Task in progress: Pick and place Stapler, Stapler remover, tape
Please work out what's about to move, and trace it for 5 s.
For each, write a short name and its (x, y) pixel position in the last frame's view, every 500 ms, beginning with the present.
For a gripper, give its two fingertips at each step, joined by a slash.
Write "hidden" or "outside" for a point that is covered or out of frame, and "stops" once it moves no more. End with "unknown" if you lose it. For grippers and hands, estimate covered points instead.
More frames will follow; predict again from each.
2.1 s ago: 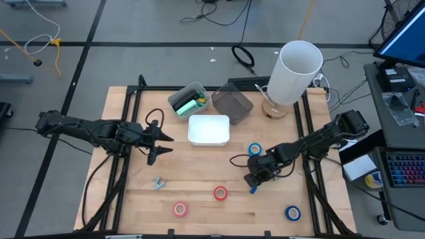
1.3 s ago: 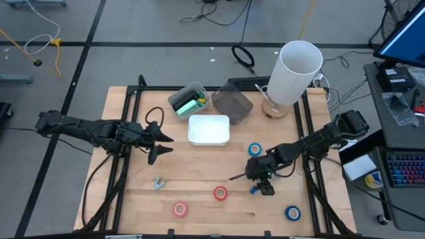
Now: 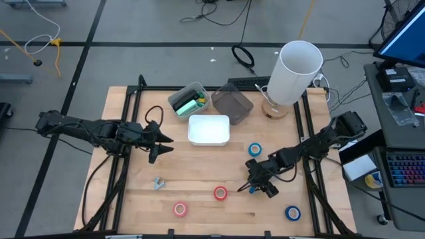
small blue stapler: (254, 189) hidden hidden hidden (235, 157) (233, 156) (231, 155) (229, 153) (228, 150) (227, 147) (225, 145)
robot's left gripper: (174, 141)/(175, 149) (174, 141)/(175, 149) (174, 141)/(175, 148) (191, 136)/(190, 144) (206, 138)/(205, 145) (224, 141)/(223, 149) (227, 148)/(227, 156) (226, 149)/(226, 158) (227, 146)/(227, 154) (228, 143)/(228, 151) (231, 143)/(231, 151)
robot's right gripper: (255, 191)/(250, 183) (253, 192)/(249, 186) (252, 190)/(251, 188) (240, 179)/(240, 176) (232, 159)/(231, 156) (226, 157)/(226, 155) (226, 157)/(226, 155) (226, 155)/(225, 152) (225, 151)/(225, 148) (225, 145)/(225, 143) (222, 146)/(222, 144)

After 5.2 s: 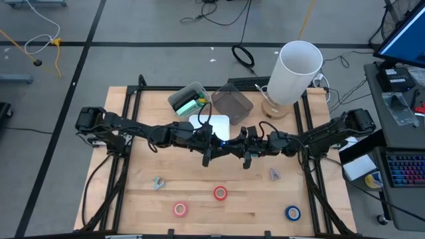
small blue stapler: (224, 144) (224, 145) (224, 145) (224, 146) (224, 147) (226, 159) (229, 169) stops
robot's left gripper: (230, 146)/(231, 152) (229, 149)/(229, 154) (229, 155)/(229, 155) (228, 155)/(227, 161) (228, 157)/(226, 164) (223, 163)/(221, 170) (221, 170)/(217, 179) (225, 162)/(222, 172) (230, 163)/(226, 173) stops
robot's right gripper: (222, 146)/(222, 144) (222, 146)/(222, 144) (222, 146)/(222, 144) (222, 148)/(222, 146) (222, 149)/(222, 147) (223, 160)/(222, 158) (228, 171)/(227, 170) stops

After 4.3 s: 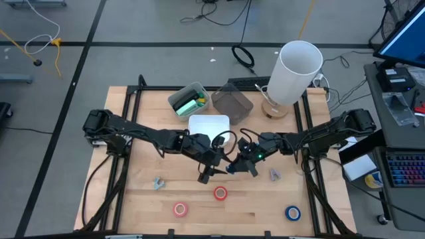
robot's left gripper: (232, 163)/(228, 173) (232, 163)/(227, 173) (232, 163)/(228, 173) (231, 167)/(229, 172) (232, 168)/(229, 174) (232, 168)/(228, 173) (232, 166)/(229, 172) (235, 163)/(230, 171) (235, 163)/(230, 170) (232, 165)/(230, 168) (216, 152)/(215, 155)

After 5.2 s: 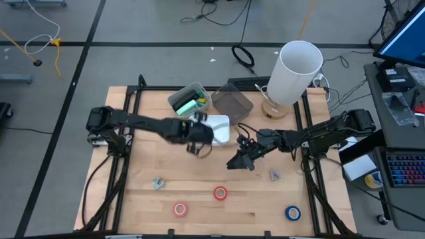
robot's left gripper: (207, 129)/(206, 132) (195, 97)/(197, 100) (201, 98)/(202, 101) (201, 100)/(202, 103) (199, 96)/(203, 103) (185, 89)/(190, 98) (157, 121)/(161, 129) (146, 144)/(154, 150) (150, 172)/(158, 178) (147, 176)/(156, 181) (150, 178)/(158, 183)

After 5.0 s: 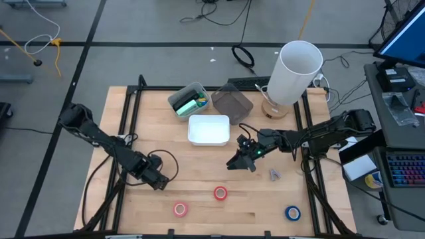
robot's left gripper: (150, 178)/(158, 183) (155, 178)/(158, 180) (157, 179)/(158, 179) (160, 179)/(160, 179) (185, 159)/(185, 160) (194, 128)/(194, 128) (208, 119)/(209, 119) (211, 115)/(211, 116) (209, 126)/(209, 126) (208, 127)/(209, 129) (207, 123)/(210, 129)

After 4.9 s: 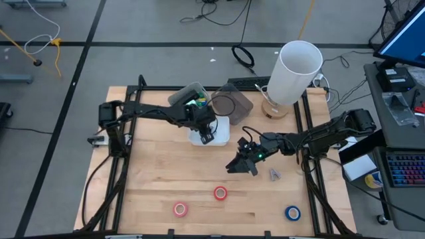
pink tape roll: (180, 209) (180, 209) (180, 209) hidden hidden hidden (196, 185) (209, 158) (214, 147) (218, 144) (222, 141)
robot's left gripper: (207, 124)/(210, 130) (204, 143)/(205, 151) (181, 180)/(179, 189) (181, 195)/(178, 203) (182, 200)/(181, 208) (181, 202)/(181, 204) (199, 181)/(199, 183) (212, 152)/(213, 153) (217, 144)/(217, 145) (220, 137)/(220, 137) (224, 140)/(224, 140)
robot's right gripper: (227, 171)/(226, 168) (229, 176)/(227, 172) (229, 176)/(228, 172) (230, 178)/(229, 174) (230, 178)/(229, 174) (230, 178)/(229, 174) (228, 175)/(226, 169) (228, 160)/(225, 151) (224, 143)/(225, 134) (223, 139)/(226, 130) (223, 138)/(226, 129)

